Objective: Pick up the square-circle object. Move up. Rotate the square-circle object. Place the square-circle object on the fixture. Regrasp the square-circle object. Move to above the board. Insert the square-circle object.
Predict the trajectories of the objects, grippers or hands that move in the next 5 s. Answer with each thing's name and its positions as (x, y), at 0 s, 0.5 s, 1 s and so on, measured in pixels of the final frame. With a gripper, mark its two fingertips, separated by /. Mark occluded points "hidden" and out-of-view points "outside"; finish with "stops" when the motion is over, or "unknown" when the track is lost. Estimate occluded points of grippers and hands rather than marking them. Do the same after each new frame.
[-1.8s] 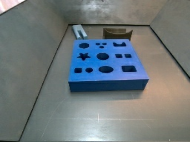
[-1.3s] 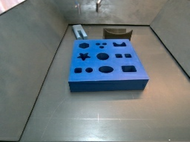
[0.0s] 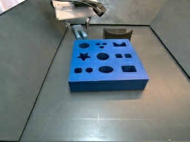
light blue square-circle peg: (80, 32) (80, 32) (79, 32) (79, 32) (79, 32) (78, 29) (78, 24) (77, 25) (76, 27) stops
gripper: (86, 29)/(72, 32) (86, 32)/(72, 34) (86, 32)/(72, 34) (82, 33)/(75, 34) (81, 32)/(74, 33) (81, 29)/(74, 30) (81, 25)/(74, 26) (83, 28)/(75, 28) (82, 28)/(75, 28) (82, 29)/(76, 27) (81, 29)/(77, 27)

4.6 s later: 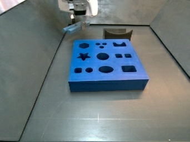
light blue square-circle peg: (76, 27) (77, 27) (77, 26) (76, 26) (76, 26) (77, 26) (78, 26) (78, 26) (77, 27) (78, 30) (78, 33)
gripper: (82, 29)/(76, 27) (81, 29)/(77, 27) (80, 29)/(78, 27) (78, 30)/(79, 27) (77, 29)/(80, 27) (76, 29)/(81, 27) (76, 29)/(82, 28) (75, 28)/(82, 28) (75, 29)/(82, 29) (75, 34)/(82, 35) (71, 31)/(87, 31)

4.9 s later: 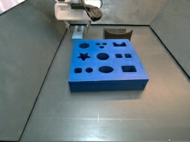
gripper: (72, 33)/(87, 33) (71, 26)/(87, 26) (70, 21)/(87, 20) (71, 23)/(86, 21) (72, 24)/(84, 20) (75, 25)/(82, 20) (78, 25)/(79, 20) (81, 25)/(77, 20) (83, 24)/(74, 20) (85, 24)/(72, 21) (86, 23)/(71, 22)

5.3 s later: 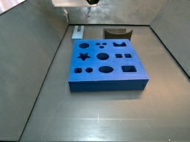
light blue square-circle peg: (78, 33) (78, 33) (78, 33) (78, 33) (78, 33) (78, 30) (77, 27) (77, 22) (76, 16) (79, 11) (82, 6)
gripper: (87, 22)/(70, 22) (86, 27)/(70, 27) (86, 32)/(71, 31) (86, 34)/(71, 34) (86, 36)/(71, 35) (82, 36)/(76, 36) (82, 29)/(75, 29) (82, 24)/(75, 24) (82, 18)/(75, 18) (82, 11)/(74, 11) (81, 1)/(73, 1)

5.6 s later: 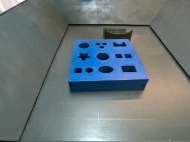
light blue square-circle peg: (85, 0) (96, 0) (105, 0) (111, 0) (116, 0) (120, 3) (120, 15) (119, 26) (119, 30) stops
gripper: outside outside outside (116, 3)/(107, 4) (122, 4)/(113, 4) (126, 4)/(117, 4) (123, 19)/(115, 19) (123, 31)/(115, 31) (126, 32)/(111, 31) (130, 23)/(112, 23) (133, 9)/(112, 8)

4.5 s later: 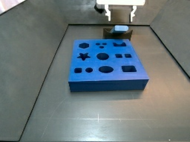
gripper: (130, 23)/(112, 23) (133, 9)/(112, 8) (122, 10)/(102, 8) (112, 11)/(92, 9) (102, 31)/(83, 27) (101, 34)/(85, 26) (99, 34)/(88, 23) (98, 35)/(92, 19) (95, 35)/(94, 16) (92, 34)/(95, 15) (92, 34)/(94, 15)

